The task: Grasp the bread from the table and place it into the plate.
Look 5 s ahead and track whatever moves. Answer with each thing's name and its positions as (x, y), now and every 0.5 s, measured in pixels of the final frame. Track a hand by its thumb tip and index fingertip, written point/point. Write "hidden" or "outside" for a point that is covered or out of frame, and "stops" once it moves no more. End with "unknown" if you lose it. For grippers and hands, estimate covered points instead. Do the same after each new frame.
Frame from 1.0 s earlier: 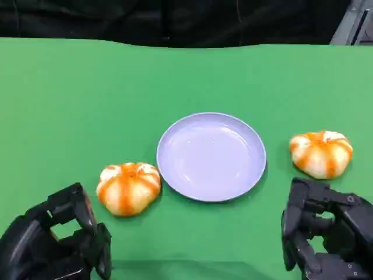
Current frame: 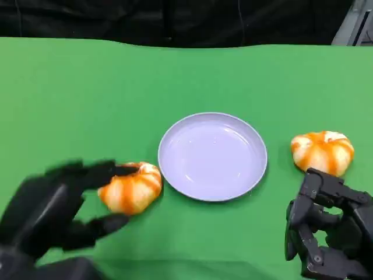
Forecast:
round orange-striped bread: (129, 189) (129, 189) (129, 189) (129, 188) (130, 178) (125, 155) (152, 108) (177, 133) (202, 158) (212, 167) (212, 167)
left robot hand: (128, 218)/(139, 169) (133, 213)/(137, 156) (137, 215)/(136, 162) (129, 215)/(133, 169) (138, 203)/(138, 164) (129, 173)/(129, 145) (157, 135)/(155, 103) (170, 150)/(182, 116) (182, 165)/(209, 129) (211, 164)/(225, 101) (199, 138)/(208, 101)

